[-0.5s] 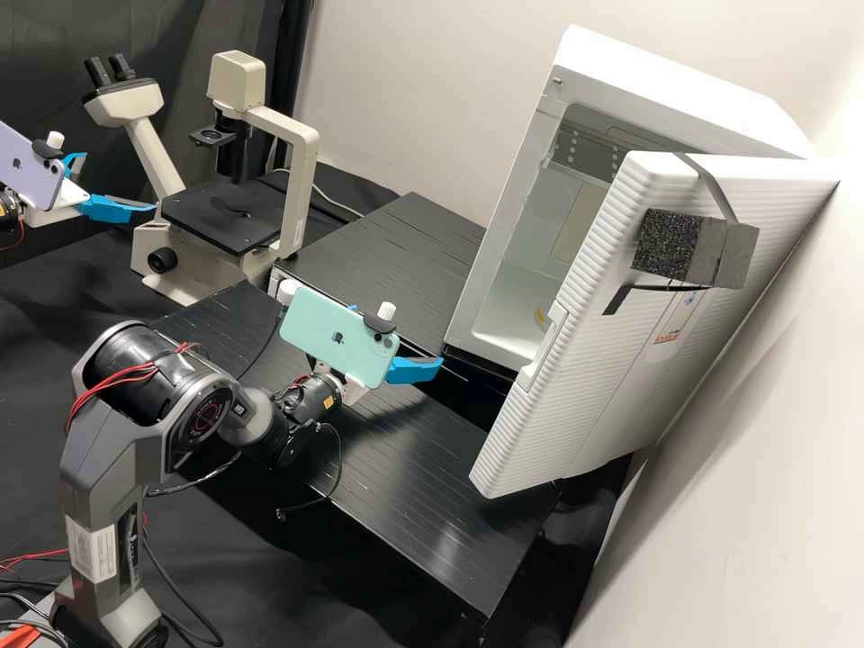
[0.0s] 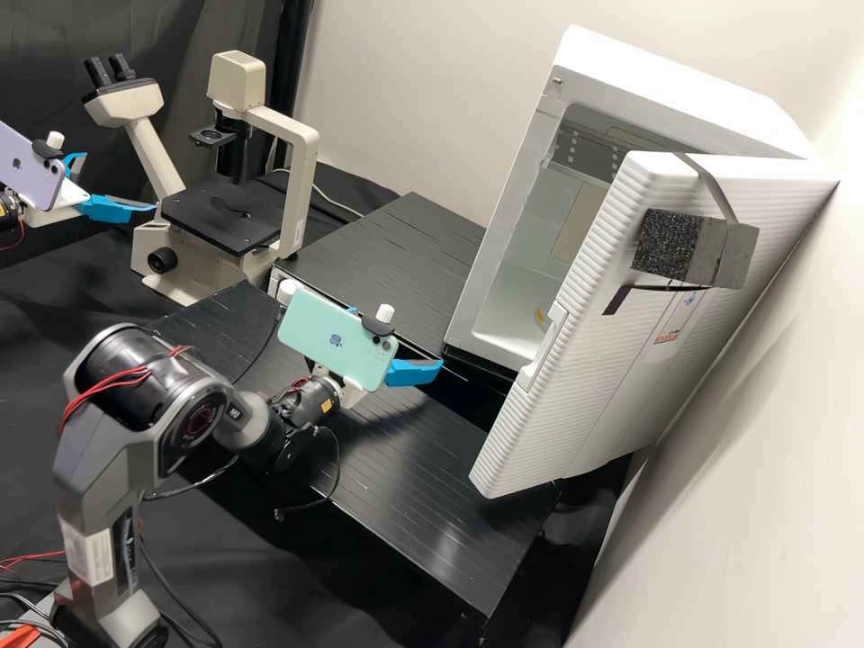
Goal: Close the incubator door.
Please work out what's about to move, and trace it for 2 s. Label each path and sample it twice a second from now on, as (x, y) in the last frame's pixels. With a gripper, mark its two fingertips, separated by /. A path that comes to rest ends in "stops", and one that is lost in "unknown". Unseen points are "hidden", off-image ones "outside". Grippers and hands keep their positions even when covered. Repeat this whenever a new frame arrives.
white ribbed incubator door: (648, 313) (648, 313) (648, 313) (648, 313) (627, 288)
right gripper: (351, 308)/(443, 362) (370, 269)/(473, 337) (436, 293)/(535, 406) (483, 350)/(564, 462) (443, 307)/(526, 405)

